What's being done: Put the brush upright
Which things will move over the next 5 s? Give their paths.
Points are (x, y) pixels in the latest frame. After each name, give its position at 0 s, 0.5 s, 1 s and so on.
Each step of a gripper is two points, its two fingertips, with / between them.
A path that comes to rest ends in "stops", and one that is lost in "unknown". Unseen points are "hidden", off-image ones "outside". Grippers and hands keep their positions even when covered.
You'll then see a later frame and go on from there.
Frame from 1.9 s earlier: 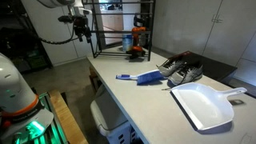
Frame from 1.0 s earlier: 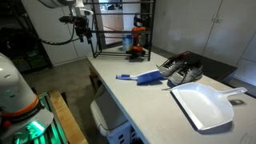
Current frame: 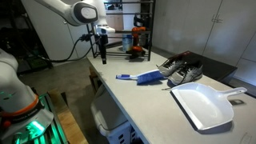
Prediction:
blue and white hand brush: (144, 77) (144, 77) (144, 77) (144, 77) (144, 77) (144, 77) (144, 77) (144, 77) (144, 75) (144, 72) (138, 70)
gripper: (105, 65)/(104, 61) (111, 70)/(112, 66) (113, 70)/(114, 66) (119, 74)/(121, 71) (123, 79)/(125, 76) (124, 79)/(126, 78) (125, 80)/(127, 79) (126, 80)/(127, 80) (127, 78)/(127, 77) (127, 72)/(128, 71) (124, 69)/(124, 67)

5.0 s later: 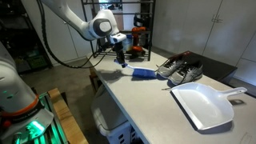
blue and white hand brush: (138, 70) (134, 71) (134, 72) (134, 72) (134, 72) (134, 72) (133, 72) (132, 71) (130, 67) (127, 62) (123, 57)
gripper: (124, 69)/(124, 67) (123, 62)/(123, 59) (122, 62)/(122, 60) (117, 65)/(117, 61) (118, 70)/(119, 65) (120, 75)/(120, 69) (120, 75)/(120, 73) (120, 74)/(120, 72) (117, 69)/(117, 66) (115, 64)/(114, 61) (115, 59)/(114, 56)

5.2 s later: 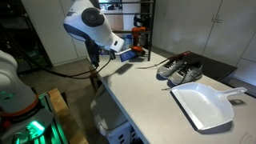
blue and white hand brush: (122, 55) (114, 56) hidden hidden hidden (121, 63) stops
gripper: (113, 58)/(112, 54) (105, 58)/(104, 54) (107, 64)/(106, 60) (111, 68)/(111, 64) (114, 69)/(114, 65) (116, 69)/(115, 65) (116, 69)/(115, 65) (117, 73)/(116, 66) (119, 77)/(118, 64) (128, 76)/(125, 63) (126, 64)/(121, 54)

